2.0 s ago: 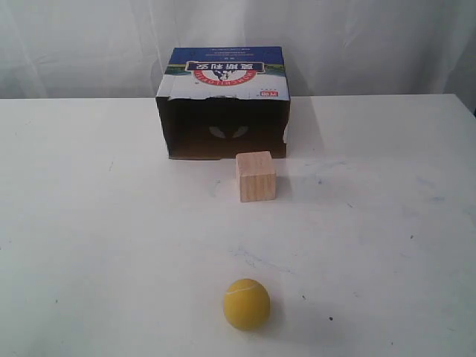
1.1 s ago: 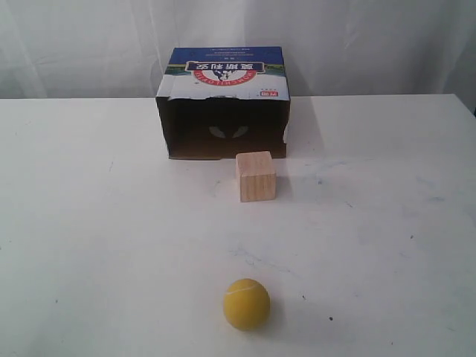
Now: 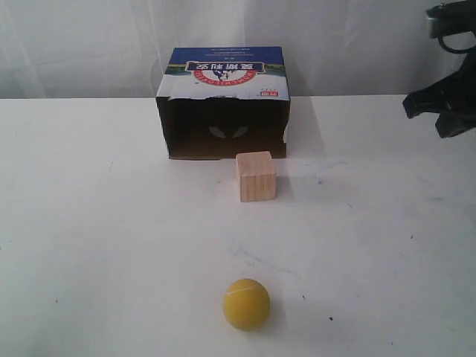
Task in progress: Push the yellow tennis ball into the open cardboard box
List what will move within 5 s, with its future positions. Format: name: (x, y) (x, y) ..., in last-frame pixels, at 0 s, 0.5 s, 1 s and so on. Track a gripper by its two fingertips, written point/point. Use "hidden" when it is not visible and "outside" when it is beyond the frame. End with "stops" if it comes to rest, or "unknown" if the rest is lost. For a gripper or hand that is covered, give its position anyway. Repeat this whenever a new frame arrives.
yellow tennis ball: (246, 304) (246, 304) (246, 304) (245, 305) (239, 307) (241, 303) (243, 299) (242, 295) (239, 292) (239, 290) (235, 286)
robot's right gripper: (437, 132)/(437, 132) (294, 302)/(294, 302) (262, 294)/(263, 294) (257, 287)/(257, 287) (229, 268)/(229, 268) (217, 252)/(217, 252) (250, 283)/(250, 283) (230, 263)/(230, 263) (218, 246)/(218, 246) (248, 279)/(248, 279) (234, 277)/(234, 277)

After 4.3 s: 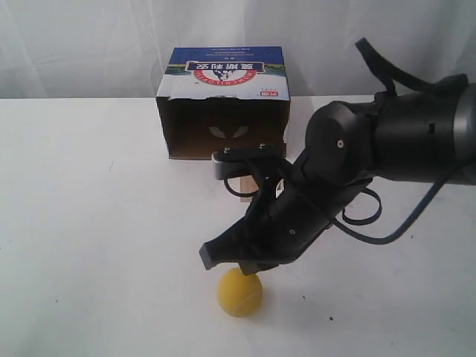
yellow tennis ball: (240, 292) (237, 288) (231, 282) (223, 275) (212, 269) (203, 255) (201, 250) (200, 251) (198, 251) (186, 246) (176, 234)
robot's right gripper: (242, 270)/(242, 270) (241, 279)/(241, 279) (221, 258)/(221, 258) (201, 239)/(201, 239) (212, 274)/(212, 274) (198, 240)/(198, 240) (193, 228)/(193, 228) (193, 225)/(193, 225) (198, 248)/(198, 248) (189, 247)/(189, 247) (173, 225)/(173, 225)

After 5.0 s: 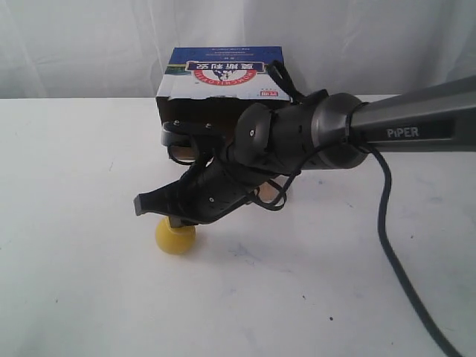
yellow tennis ball: (176, 234) (176, 230) (176, 227) (172, 224) (161, 222) (150, 223) (151, 225) (160, 225) (169, 225) (171, 223) (165, 222)
robot's right gripper: (173, 223)/(173, 223) (174, 210)/(174, 210) (174, 208)/(174, 208) (170, 182)/(170, 182) (142, 198)/(142, 198) (130, 208)/(130, 208) (133, 203)/(133, 203) (147, 195)/(147, 195) (147, 195)/(147, 195) (178, 155)/(178, 155) (431, 61)/(431, 60)

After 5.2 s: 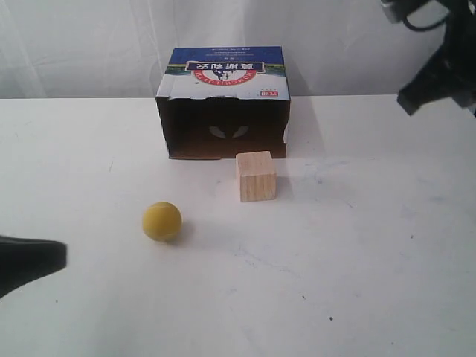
yellow tennis ball: (162, 222) (150, 222) (154, 221) (159, 221) (163, 220) (169, 213) (170, 207) (164, 202) (159, 198) (160, 185) (163, 177)
robot's left gripper: (28, 200)/(30, 200) (97, 198)/(99, 199) (116, 180)/(118, 180) (118, 196)/(120, 196) (124, 213)/(126, 213) (137, 203)/(138, 203) (140, 166)/(141, 166) (133, 167)/(134, 167) (130, 165)/(131, 166) (133, 138)/(134, 138) (125, 103)/(126, 103)
robot's right gripper: (457, 116)/(457, 116) (417, 242)/(417, 242) (416, 297)/(416, 297) (429, 323)/(429, 323) (432, 324)/(432, 324) (433, 324)/(433, 324) (430, 318)/(430, 318) (422, 294)/(422, 294) (420, 289)/(420, 289) stops

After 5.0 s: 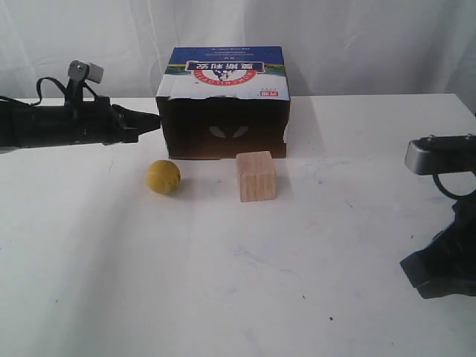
yellow tennis ball: (163, 177) (164, 167) (166, 158) (171, 156) (176, 155) (177, 154) (183, 147) (195, 126) (217, 110) (228, 97) (226, 104)
robot's left gripper: (125, 103)/(126, 103) (132, 145)/(133, 145) (133, 148)/(135, 148) (162, 154)/(163, 154) (133, 160)/(134, 160) (135, 160)/(136, 160) (173, 139)/(174, 140) (177, 107)/(179, 108) (175, 123)/(176, 123) (32, 105)/(34, 104) outside
robot's right gripper: (419, 286)/(419, 286) (418, 283)/(418, 283) (422, 296)/(422, 296) (420, 288)/(420, 288) (417, 282)/(417, 282) (417, 281)/(417, 281) (417, 282)/(417, 282) (417, 282)/(417, 282) (413, 266)/(413, 266) (418, 239)/(418, 239) (423, 107)/(423, 107)

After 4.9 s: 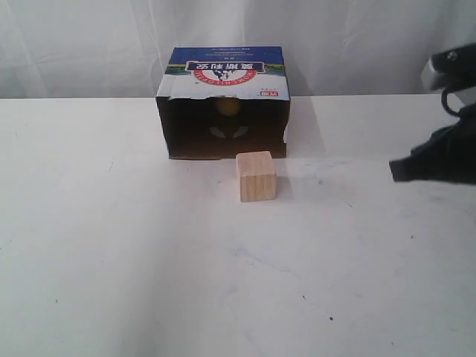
yellow tennis ball: (228, 104) (216, 106) (203, 106) (192, 103) (192, 103) (196, 101) (208, 101) (215, 102) (211, 103) (201, 101) (196, 100)
robot's right gripper: (417, 143)/(417, 143) outside outside outside outside outside stops

